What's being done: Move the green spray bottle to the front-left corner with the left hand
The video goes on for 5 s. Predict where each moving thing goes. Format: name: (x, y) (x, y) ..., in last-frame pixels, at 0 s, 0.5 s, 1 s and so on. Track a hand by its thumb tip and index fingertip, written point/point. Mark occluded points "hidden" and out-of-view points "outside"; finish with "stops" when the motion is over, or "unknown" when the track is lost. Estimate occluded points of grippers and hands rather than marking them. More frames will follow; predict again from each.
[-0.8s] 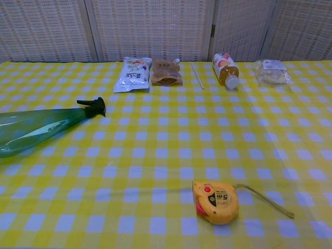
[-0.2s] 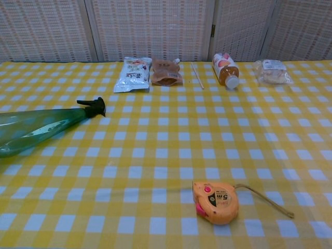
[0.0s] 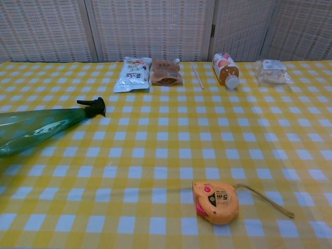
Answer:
green spray bottle: (37, 128) (37, 128) (33, 122) (31, 118) (31, 119) (31, 119) (28, 119) (23, 110) (11, 62) (2, 101) (2, 118)
left robot hand: outside (32, 146)/(46, 87) (11, 139)/(30, 86) (13, 133)/(32, 82) (66, 122)/(77, 72) (69, 129)/(79, 94) (63, 122)/(67, 97) (57, 105)/(55, 87) (40, 43)/(26, 19) outside outside

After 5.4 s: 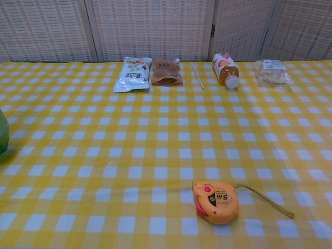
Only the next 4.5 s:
green spray bottle: (2, 132) (2, 139) (1, 144) (1, 149) (1, 156) (2, 159) (1, 175) stops

